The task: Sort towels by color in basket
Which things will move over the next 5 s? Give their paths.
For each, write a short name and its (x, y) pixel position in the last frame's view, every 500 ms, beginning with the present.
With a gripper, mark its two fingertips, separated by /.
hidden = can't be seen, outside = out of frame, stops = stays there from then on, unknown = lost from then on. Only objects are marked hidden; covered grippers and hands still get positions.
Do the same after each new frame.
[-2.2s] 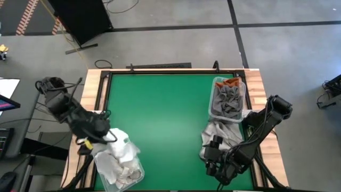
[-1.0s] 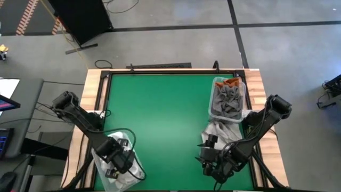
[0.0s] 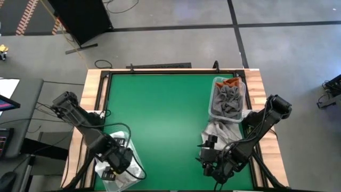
light grey waffle towel: (219, 141) (219, 141) (219, 141) (215, 141) (201, 139) (199, 138) (198, 138) (191, 135) (168, 124) (144, 132) (121, 144)
light grey towel with tag: (225, 138) (225, 138) (225, 138) (225, 138) (222, 140) (221, 139) (220, 139) (218, 139) stops
robot's left gripper: (121, 158)/(118, 169) (142, 143)/(138, 155) (170, 131)/(167, 141) (187, 133)/(183, 143) (191, 136)/(188, 145) (191, 135)/(187, 144) (191, 135)/(188, 144) (181, 136)/(181, 136) (170, 127)/(170, 127) (138, 121)/(138, 121) (114, 139)/(114, 140)
robot's right gripper: (195, 158)/(197, 146) (201, 160)/(202, 148) (223, 150)/(229, 140) (223, 148)/(229, 140) (194, 146)/(198, 137) (189, 150)/(192, 140) (197, 153)/(200, 142) (198, 152)/(202, 142) (202, 154)/(204, 143) (201, 152)/(204, 140) (201, 154)/(203, 143)

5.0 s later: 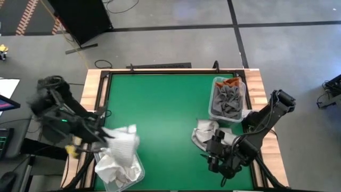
light grey waffle towel: (121, 144) (114, 157) (113, 162) (116, 161) (118, 162) stops
light grey towel with tag: (215, 139) (215, 139) (215, 139) (215, 139) (215, 139) (215, 139) (215, 139) (215, 139) (210, 138) (200, 136) (186, 134)
robot's left gripper: (114, 139)/(114, 140) (100, 154)/(99, 154) (111, 167)/(110, 167) (123, 160)/(122, 161) (127, 157)/(126, 161) (125, 154)/(122, 165) (151, 138)/(148, 149) (176, 127)/(173, 137) (182, 120)/(180, 131) (182, 117)/(180, 128) (182, 122)/(180, 132)
robot's right gripper: (201, 154)/(203, 143) (199, 152)/(202, 140) (198, 153)/(201, 141) (200, 157)/(202, 144) (201, 159)/(202, 146) (200, 159)/(202, 146) (209, 161)/(212, 149) (228, 150)/(235, 142) (227, 147)/(234, 140) (201, 144)/(207, 137) (181, 146)/(183, 137)

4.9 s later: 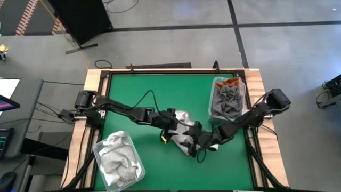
light grey towel with tag: (186, 134) (186, 134) (187, 134) (183, 142) (162, 140) (126, 146) (119, 154) (121, 161) (123, 166) stops
robot's left gripper: (181, 122)/(179, 133) (183, 125)/(181, 135) (181, 131)/(179, 137) (177, 134)/(177, 135) (160, 132)/(160, 132) (115, 140)/(115, 141) (106, 151)/(106, 152) (119, 161)/(119, 161) (133, 165)/(132, 165) (137, 167)/(135, 170) (131, 165)/(127, 175)
robot's right gripper: (179, 143)/(182, 134) (187, 157)/(189, 146) (188, 159)/(190, 147) (193, 162)/(195, 150) (197, 161)/(199, 149) (195, 159)/(197, 147) (194, 159)/(196, 147) (195, 163)/(197, 151) (197, 167)/(199, 155) (197, 168)/(199, 155) (195, 169)/(196, 156)

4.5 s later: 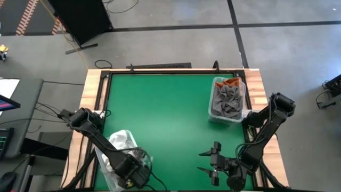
robot's left gripper: (137, 167)/(135, 170) (131, 165)/(127, 175) (127, 144)/(125, 155) (125, 116)/(126, 127) (117, 97)/(118, 107) (111, 90)/(113, 99) (113, 90)/(116, 99) (115, 92)/(118, 101) stops
robot's right gripper: (197, 168)/(199, 155) (195, 169)/(196, 156) (193, 166)/(194, 153) (205, 150)/(206, 136) (221, 136)/(223, 122) (228, 126)/(230, 114) (224, 121)/(227, 110) (225, 120)/(227, 110) (228, 122)/(229, 111) (229, 135)/(228, 124) (227, 156)/(222, 141)

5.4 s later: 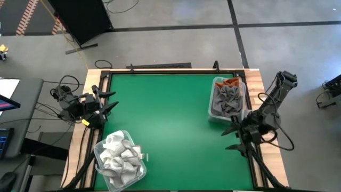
robot's left gripper: (116, 93)/(119, 101) (116, 94)/(119, 102) (121, 97)/(124, 106) (128, 101)/(131, 109) (130, 101)/(132, 110) stops
robot's right gripper: (226, 149)/(222, 135) (226, 135)/(224, 122) (222, 127)/(221, 115) (220, 121)/(219, 109) (219, 120)/(219, 108) (219, 120)/(219, 108) (216, 123)/(216, 111) (214, 125)/(213, 114) stops

